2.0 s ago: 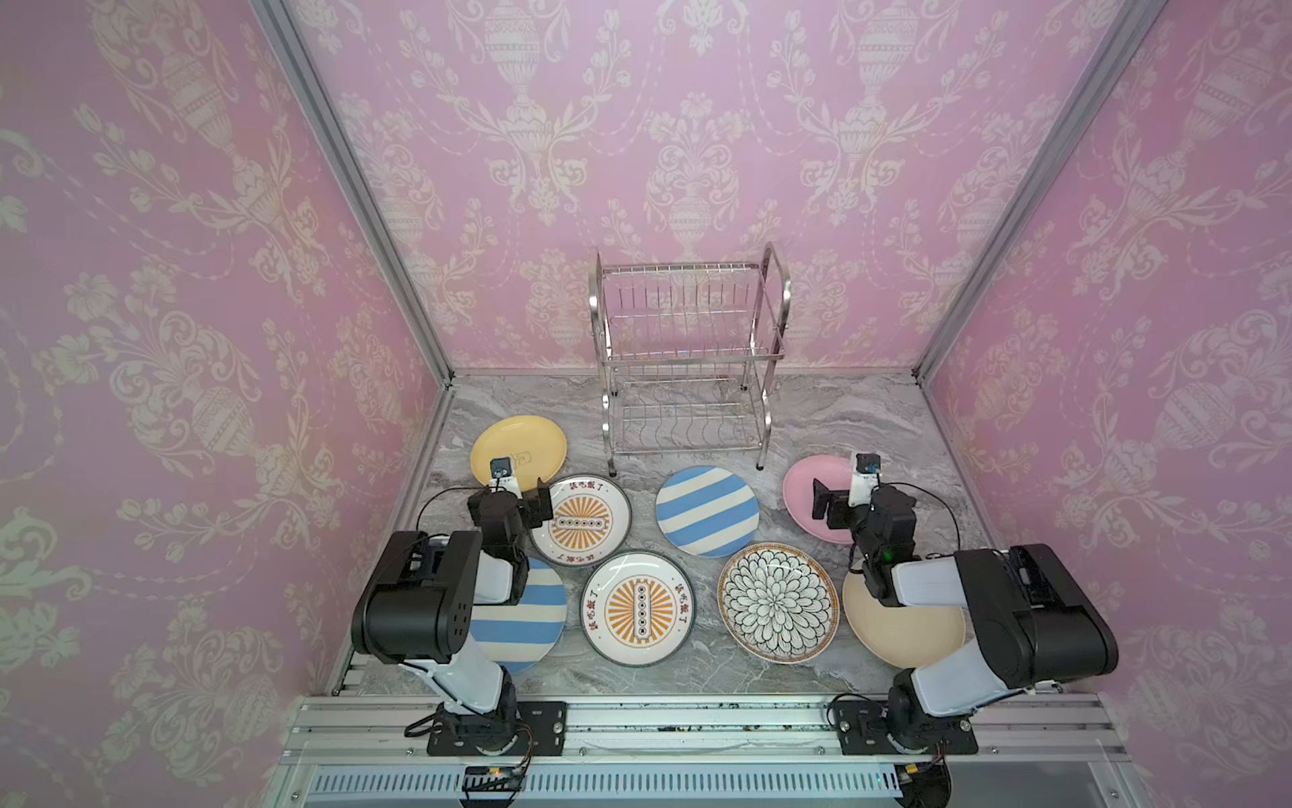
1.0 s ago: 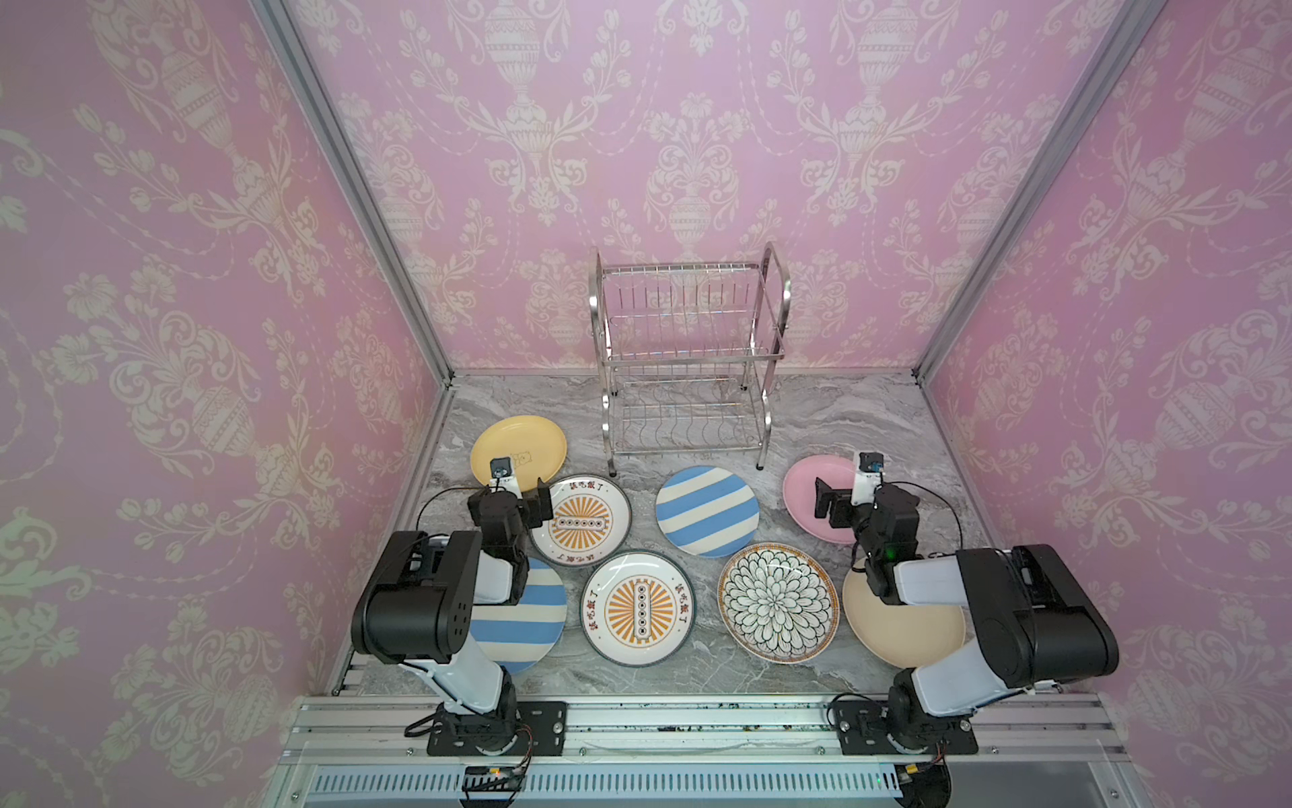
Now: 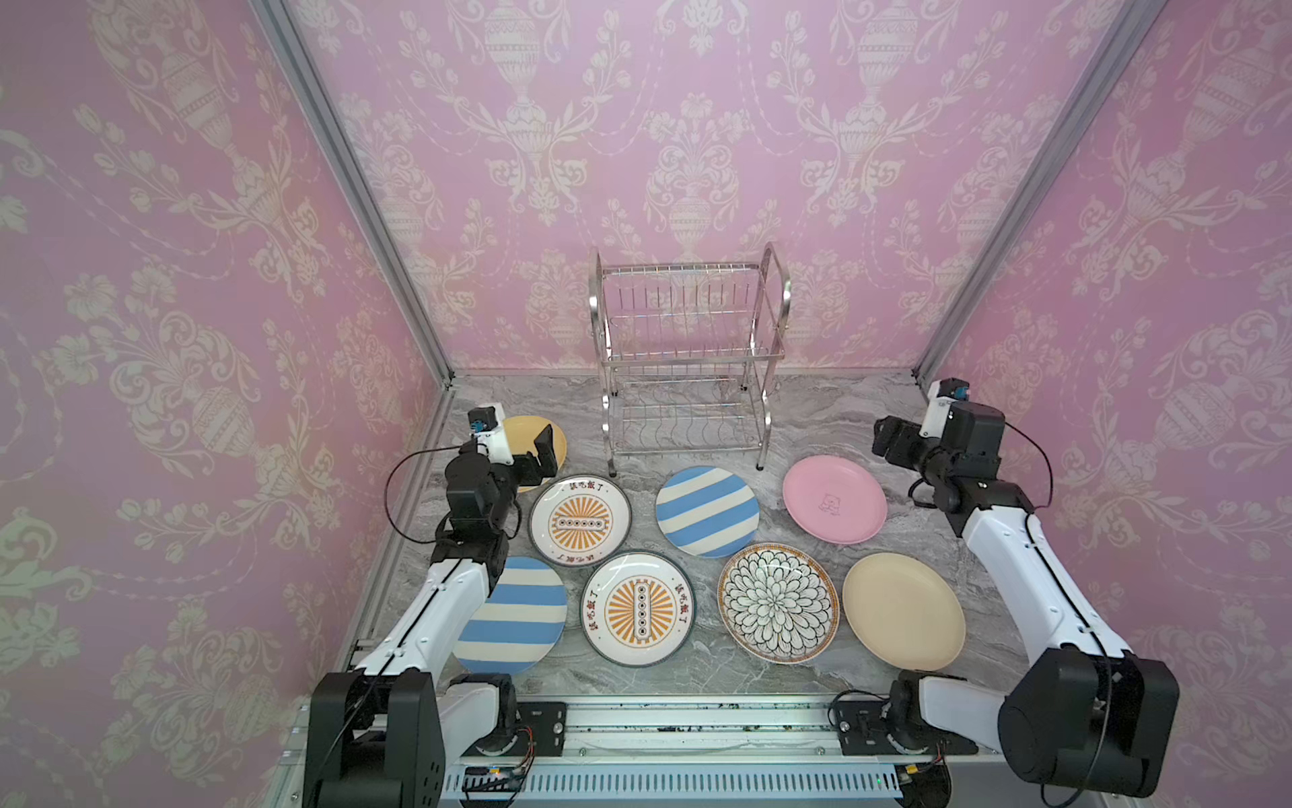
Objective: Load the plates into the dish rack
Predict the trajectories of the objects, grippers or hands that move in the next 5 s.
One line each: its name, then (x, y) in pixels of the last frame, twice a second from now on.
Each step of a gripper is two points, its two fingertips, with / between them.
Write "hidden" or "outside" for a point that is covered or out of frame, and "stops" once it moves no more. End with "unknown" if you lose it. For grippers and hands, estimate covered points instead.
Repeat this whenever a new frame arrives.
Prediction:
pink plate: (834, 499) (834, 499) (834, 499) (834, 499) (834, 499) (851, 473) (869, 447) (879, 376) (864, 285) (787, 260) (766, 261)
robot's left gripper: (498, 431)/(550, 428) (528, 473)/(574, 473) (537, 471)/(580, 473) (536, 464)/(580, 467) (539, 466)/(582, 468) (540, 465)/(583, 467) (539, 462)/(582, 465) (547, 438)/(588, 444) (558, 417)/(598, 428) (564, 426)/(601, 438) (567, 432)/(603, 445)
robot's right gripper: (876, 424)/(919, 436) (864, 506)/(893, 523) (871, 506)/(894, 523) (871, 511)/(886, 523) (874, 512)/(882, 519) (877, 511)/(880, 513) (907, 487)/(908, 488) (953, 388)/(956, 388) (932, 286)/(935, 286) (821, 234)/(824, 233) (806, 247)/(808, 246)

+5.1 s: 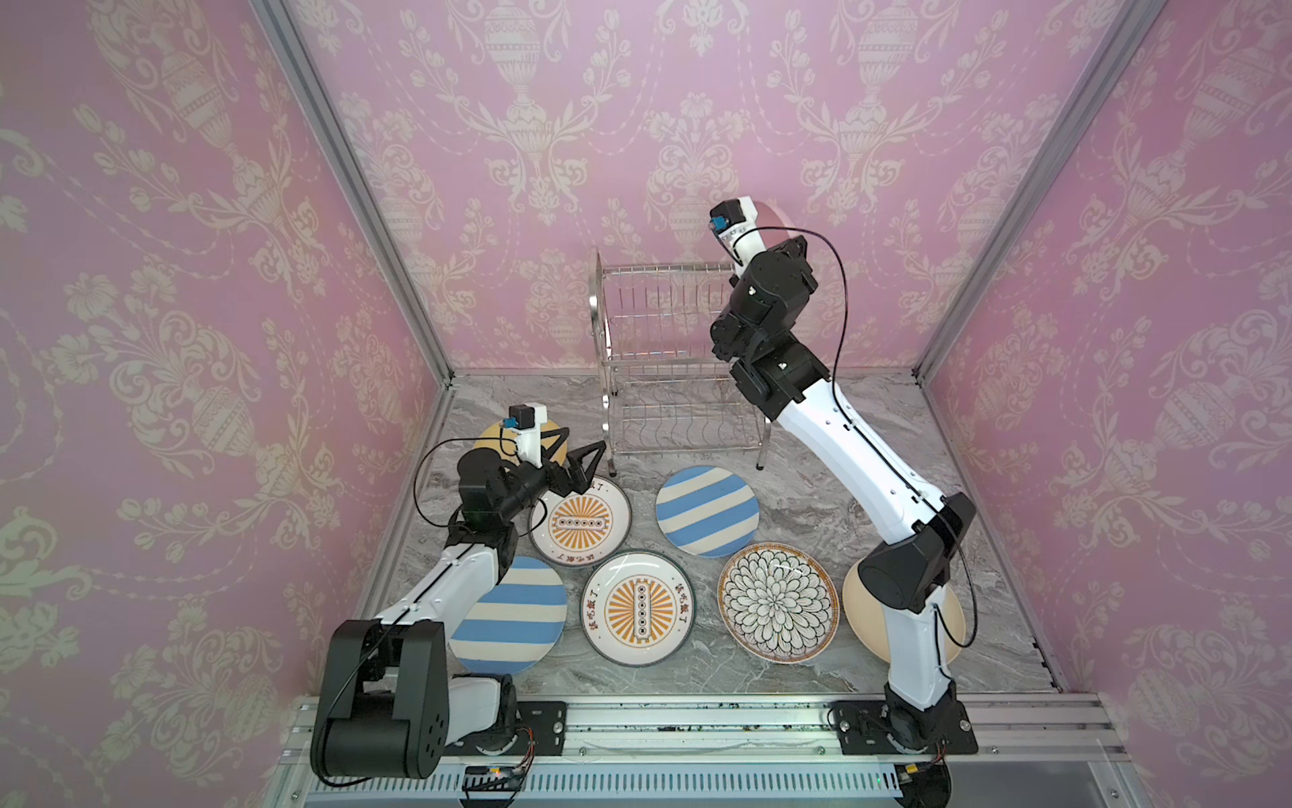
pink plate: (765, 263) (759, 279) (759, 282) (754, 290) (753, 292) (759, 290) (759, 284) (759, 278) (754, 278) stops
robot's left gripper: (568, 431)/(603, 444) (570, 432)/(605, 446) (571, 435)/(606, 448) (573, 435)/(607, 450) (573, 436)/(607, 450) (573, 436)/(607, 450) (574, 438)/(608, 451) (567, 383)/(605, 398) (576, 387)/(611, 402) (586, 389)/(616, 404) (587, 389)/(616, 403)
robot's right gripper: (800, 241)/(801, 240) (782, 249)/(784, 248) (776, 254)/(777, 253) (776, 264)/(777, 263) (764, 286)/(779, 275) (778, 284)/(790, 278) (781, 268)/(784, 267) (785, 252)/(789, 251) (781, 258)/(784, 257) (780, 263)/(783, 262) (775, 272)/(779, 270)

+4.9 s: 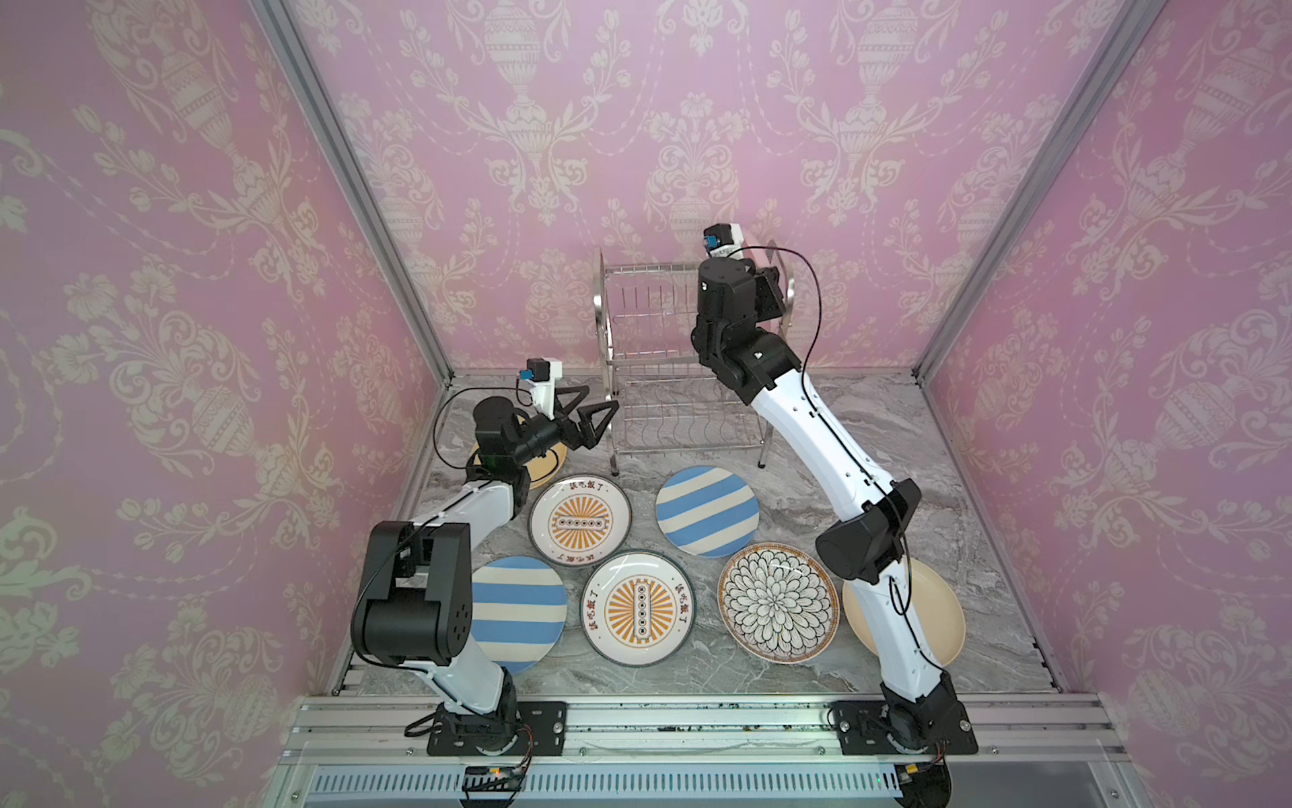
robot's left gripper: (587, 389)/(616, 403) (587, 389)/(616, 404) (587, 387)/(616, 402) (589, 390)/(617, 404) (590, 393)/(618, 406) (590, 393)/(618, 406) (591, 395)/(618, 408) (587, 394)/(617, 404) (569, 386)/(606, 396) (559, 399)/(599, 405) (585, 441)/(623, 445)
robot's right gripper: (774, 271)/(778, 270) (780, 262)/(783, 261) (786, 255)/(789, 254) (785, 260)/(788, 259) (779, 268)/(787, 266) (772, 270)/(796, 265) (772, 257)/(816, 246) (798, 263)/(862, 252) (811, 331)/(874, 319) (859, 438)/(920, 437) (826, 506)/(873, 511)

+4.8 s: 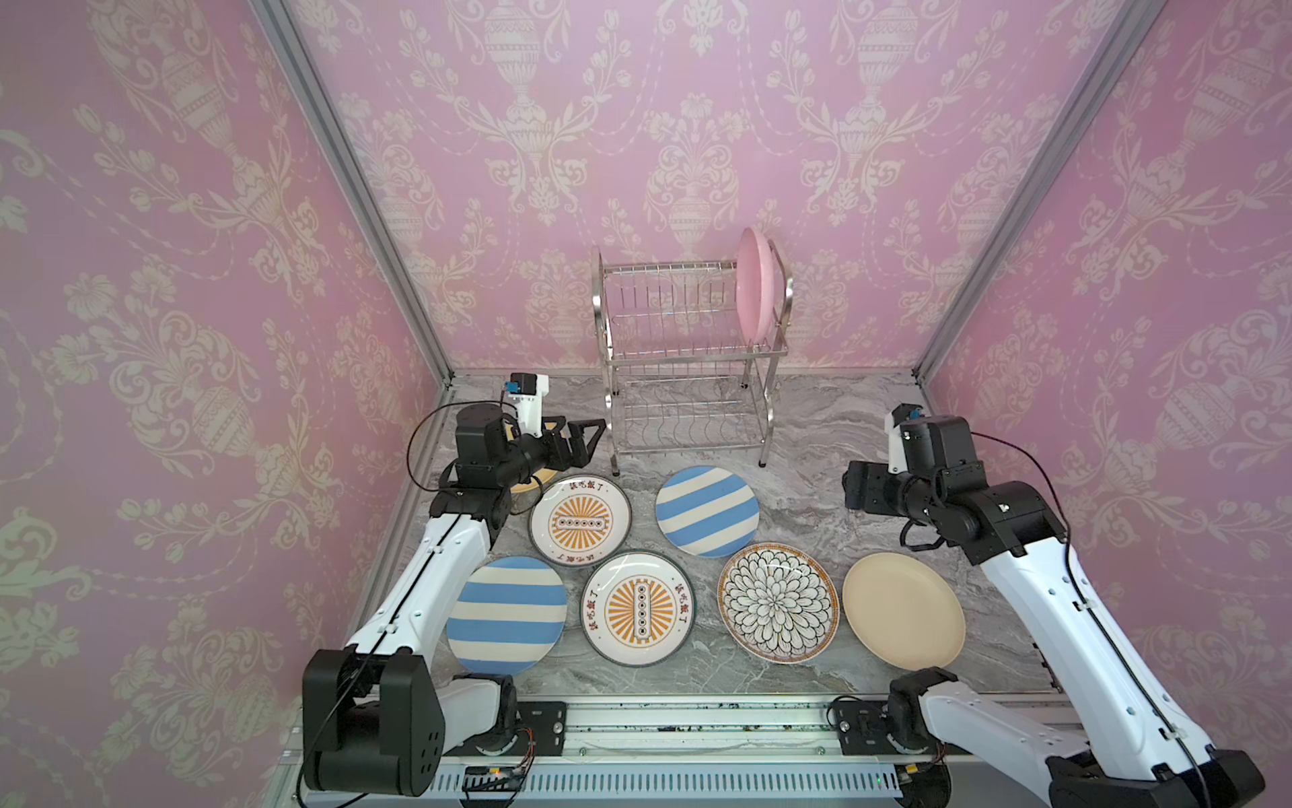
robot's left gripper: (565, 421)/(605, 424) (594, 474)/(631, 476) (619, 510)/(654, 515) (655, 546)/(689, 558) (679, 571)/(713, 586) (691, 575)/(723, 590) (695, 566)/(729, 583) (655, 511)/(694, 521) (663, 507)/(702, 516) (661, 508)/(700, 516) (652, 505)/(693, 513)
robot's right gripper: (844, 480)/(896, 484) (798, 521)/(837, 526) (793, 542)/(830, 545) (791, 550)/(825, 549) (791, 559)/(822, 557) (795, 563)/(821, 561) (792, 552)/(822, 550) (770, 512)/(795, 518) (757, 514)/(780, 519) (750, 511)/(771, 517) (745, 507)/(764, 512)

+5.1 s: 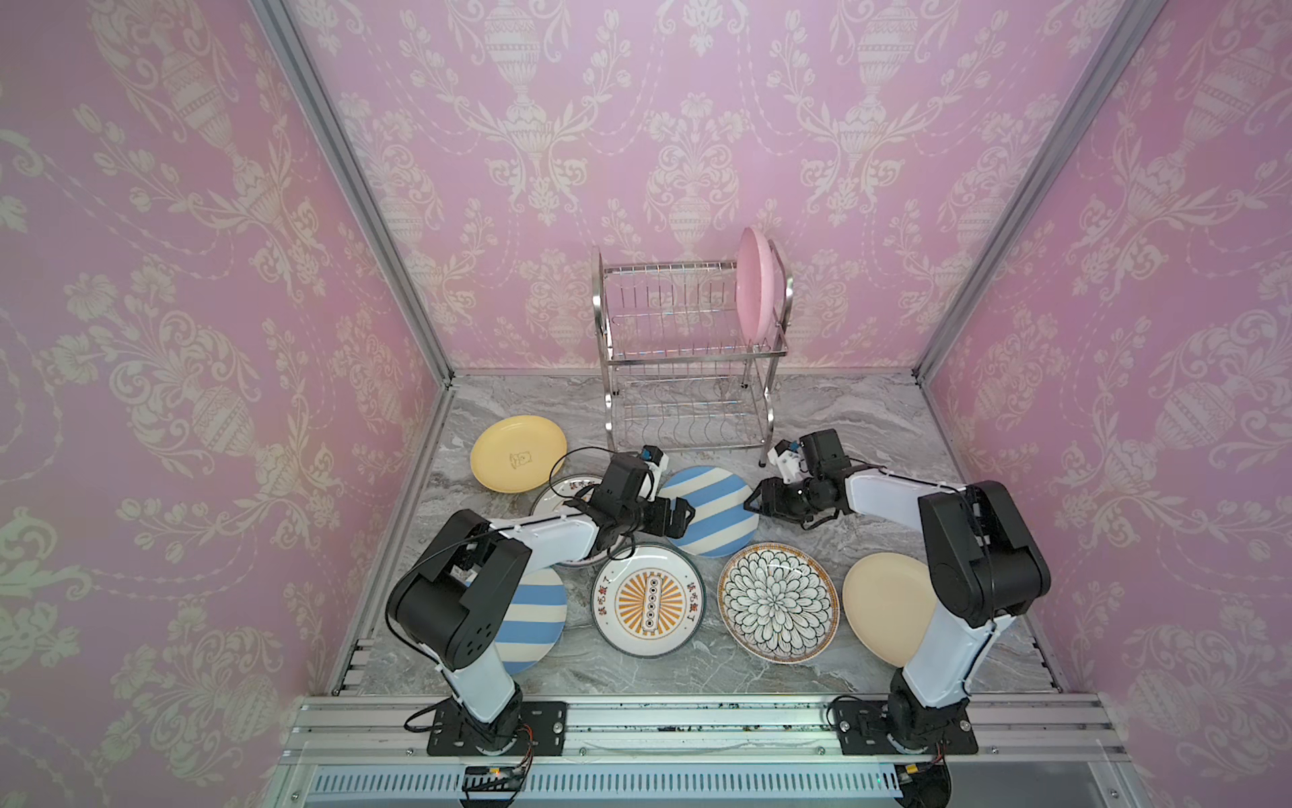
robot's right gripper: (744, 507)/(763, 511) (742, 504)/(758, 508) (740, 506)/(748, 509) (734, 499)/(739, 502) (739, 506)/(749, 510) (734, 505)/(747, 510) (731, 505)/(746, 510) (729, 505)/(745, 510) (727, 504)/(743, 509) (722, 505)/(735, 509) (724, 507)/(731, 510)

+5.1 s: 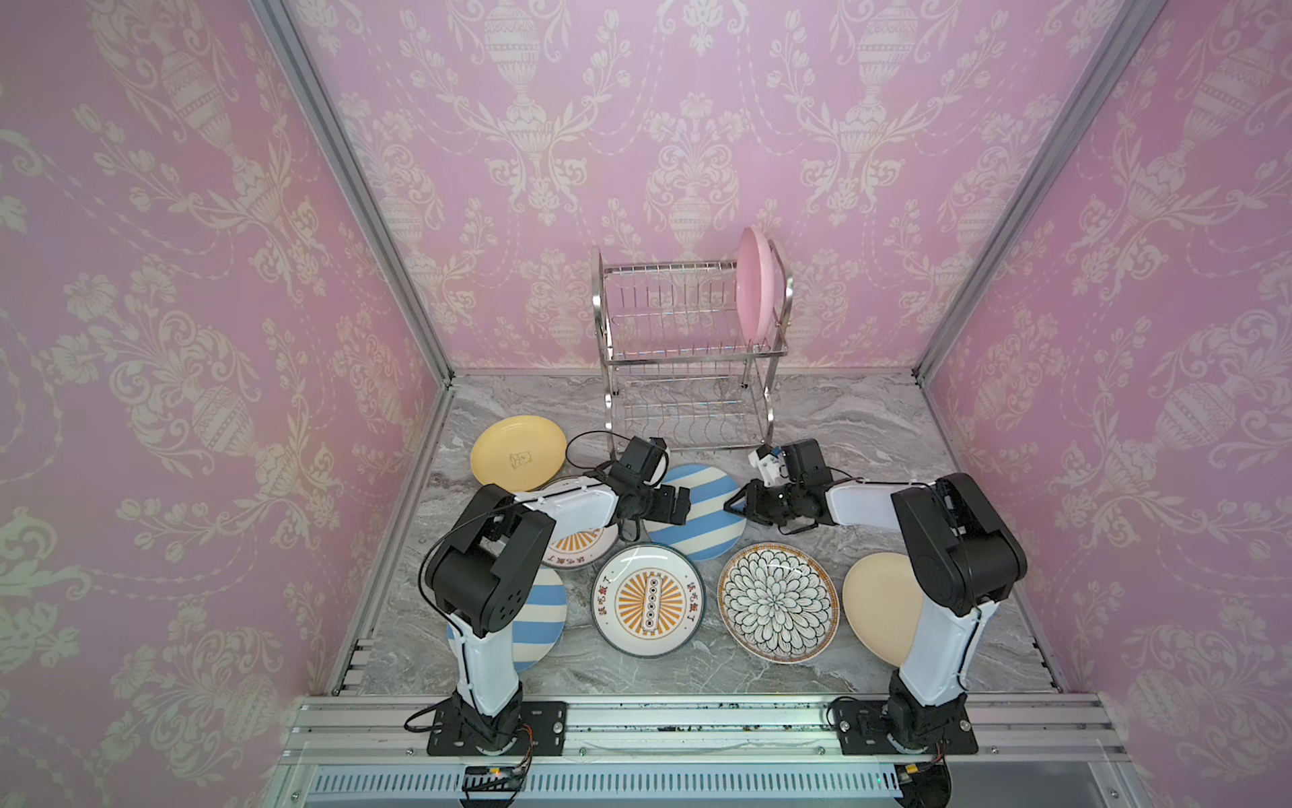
blue and white striped plate: (694, 511) (699, 507) (713, 509) (752, 513) (808, 479) (808, 447) (805, 427) (817, 402) (830, 353) (787, 299) (769, 277)
robot's left gripper: (645, 501)/(689, 508) (646, 500)/(689, 506) (649, 486)/(693, 493) (617, 446)/(664, 456) (560, 390)/(604, 396) (589, 365)/(624, 378) (607, 360)/(640, 377) (637, 375)/(669, 396) (636, 400)/(670, 422) (610, 423)/(649, 441) (595, 437)/(637, 453)
robot's right gripper: (724, 507)/(730, 510) (728, 498)/(730, 499) (747, 500)/(748, 501) (786, 512)/(787, 512) (858, 485)/(859, 486) (848, 437)/(850, 437) (847, 425)/(850, 424) (853, 408)/(855, 408) (878, 351)/(880, 351) (821, 301)/(823, 300) (794, 280)/(797, 279)

